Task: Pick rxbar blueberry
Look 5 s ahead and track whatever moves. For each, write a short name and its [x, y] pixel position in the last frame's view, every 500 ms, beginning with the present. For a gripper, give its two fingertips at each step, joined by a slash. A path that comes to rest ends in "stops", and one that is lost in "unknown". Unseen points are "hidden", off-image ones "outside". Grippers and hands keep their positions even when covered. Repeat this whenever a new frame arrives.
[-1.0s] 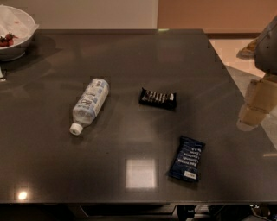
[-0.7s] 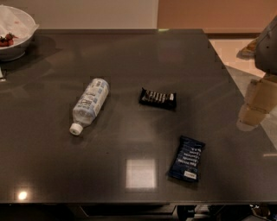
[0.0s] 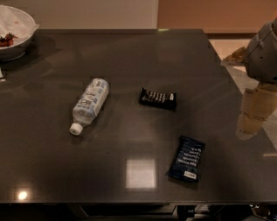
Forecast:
blue RXBAR blueberry bar: [187, 159] [187, 159] [187, 159] [187, 159] [187, 159] [187, 159] [187, 159] [184, 160] [182, 161] [183, 156] [186, 148]
robot gripper: [222, 63]/[241, 138] [202, 79]/[237, 153] [183, 95]/[234, 167] [174, 109]/[229, 177] [169, 120]/[227, 184] [167, 127]/[224, 186] [167, 134]/[216, 184] [172, 142]/[205, 176] [177, 150]/[194, 168] [179, 145]/[195, 163] [182, 138]/[199, 155]

